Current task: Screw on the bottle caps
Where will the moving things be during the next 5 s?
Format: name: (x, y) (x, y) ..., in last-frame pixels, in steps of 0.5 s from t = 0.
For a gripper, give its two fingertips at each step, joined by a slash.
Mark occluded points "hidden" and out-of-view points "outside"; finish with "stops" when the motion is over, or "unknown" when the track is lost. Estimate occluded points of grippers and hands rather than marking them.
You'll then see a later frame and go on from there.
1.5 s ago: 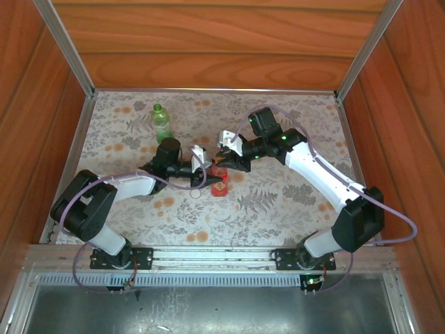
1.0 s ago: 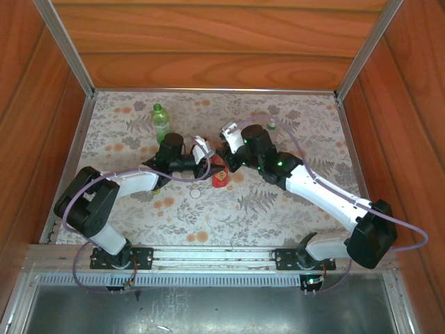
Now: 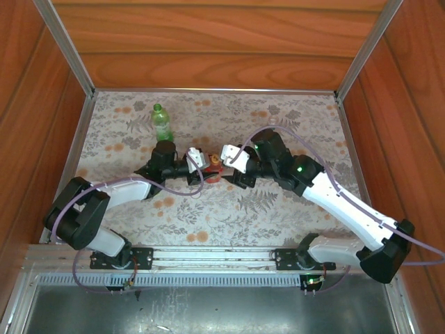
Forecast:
robot's right gripper: (223, 177)/(228, 157) (217, 170)/(216, 156) (215, 168)/(214, 160) (215, 165)/(215, 157) (214, 153)/(220, 148) (216, 166)/(228, 153) (217, 165)/(224, 149) (212, 168)/(215, 159) (216, 163)/(220, 156) (214, 163)/(217, 156) (219, 175)/(224, 157)

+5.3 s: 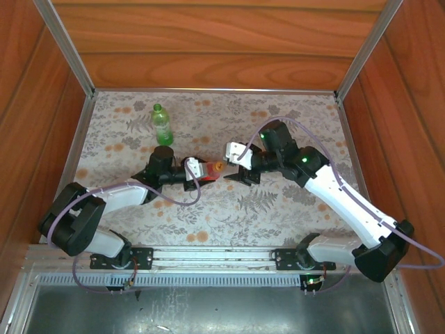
robot's left gripper: (213, 165)/(215, 180) (211, 165)/(213, 180) (211, 165)/(213, 180) (211, 165)/(213, 180) (209, 165)/(211, 180) (206, 161)/(209, 176) (208, 160)/(211, 175) (209, 161)/(212, 176) (206, 159)/(210, 174) stops
robot's right gripper: (225, 178)/(227, 158) (222, 176)/(221, 162) (219, 175)/(218, 161) (218, 174)/(218, 165) (214, 173)/(217, 166) (209, 168)/(216, 166) (221, 183)/(225, 166) (215, 171)/(214, 161) (212, 165)/(215, 159) (212, 170)/(222, 164) (220, 176)/(220, 161)

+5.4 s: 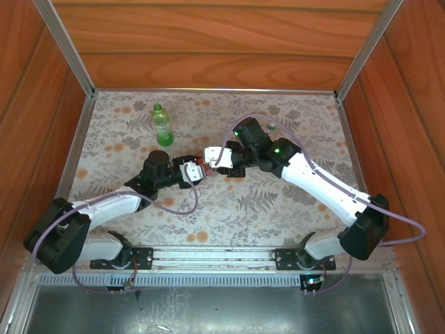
robot's right gripper: (214, 170)/(214, 159) (211, 167)/(212, 159) (208, 162)/(214, 160) (215, 166)/(217, 152) (215, 169)/(212, 156) (214, 168)/(212, 160) (207, 162)/(210, 156) (206, 159)/(219, 155) (222, 165)/(232, 140) (218, 169)/(217, 151) (213, 169)/(212, 156)

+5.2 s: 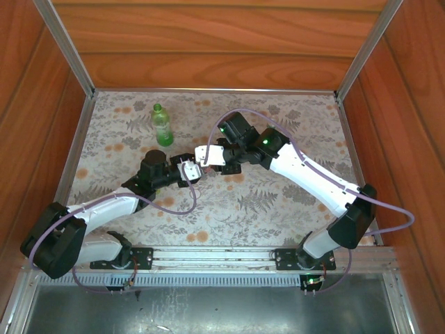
robot's right gripper: (212, 168)/(211, 158) (210, 167)/(211, 159) (207, 166)/(215, 161) (214, 167)/(216, 149) (212, 170)/(210, 157) (209, 165)/(210, 157) (205, 164)/(212, 159) (211, 169)/(212, 151) (211, 166)/(210, 158) (208, 162)/(212, 156) (208, 164)/(217, 156)

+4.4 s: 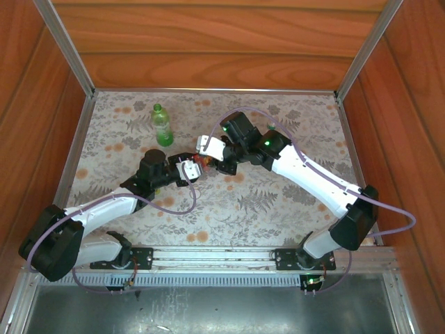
red-labelled bottle: (198, 164) (199, 164) (199, 164) (199, 164) (199, 164) (198, 161) (198, 158) (198, 155) (199, 151) (201, 150) (212, 130)
orange bottle cap: (209, 161) (211, 162) (212, 162) hidden hidden hidden hidden (207, 145) (208, 139) (210, 136) (216, 112)
robot's left gripper: (201, 155)/(205, 169) (200, 156)/(204, 170) (201, 155)/(205, 170) (201, 155)/(205, 169) (201, 155)/(205, 170) (199, 155)/(204, 169) (200, 155)/(204, 170) (201, 144)/(209, 158) (202, 144)/(210, 157) (199, 139)/(213, 162) (184, 139)/(205, 154)
robot's right gripper: (209, 164)/(211, 156) (207, 162)/(213, 159) (214, 170)/(216, 153) (211, 166)/(209, 154) (211, 170)/(209, 159) (209, 164)/(210, 156) (207, 164)/(215, 155) (212, 149)/(224, 138) (203, 144)/(210, 138) (206, 140)/(212, 135) (219, 106)/(227, 103)

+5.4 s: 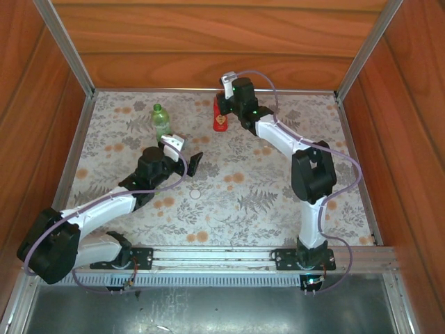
clear plastic bottle: (268, 136) (268, 136) (268, 136) (268, 136) (268, 136) (264, 138) (225, 153) (213, 157) (211, 157) stops
robot's left gripper: (180, 140)/(202, 153) (178, 140)/(201, 152) (193, 133)/(213, 147) (200, 133)/(218, 148) (199, 133)/(218, 148) (197, 134)/(216, 149) (194, 144)/(211, 160) (198, 146)/(212, 161) (209, 145)/(220, 160) (212, 149)/(220, 160) (213, 150)/(219, 160)
robot's right gripper: (218, 96)/(225, 94) (214, 99)/(230, 92) (241, 103)/(266, 96) (268, 113)/(290, 112) (268, 119)/(278, 118) (261, 119)/(270, 118) (219, 137)/(228, 133) (207, 143)/(216, 139) (207, 144)/(215, 140) (206, 144)/(216, 139) (207, 137)/(221, 130)

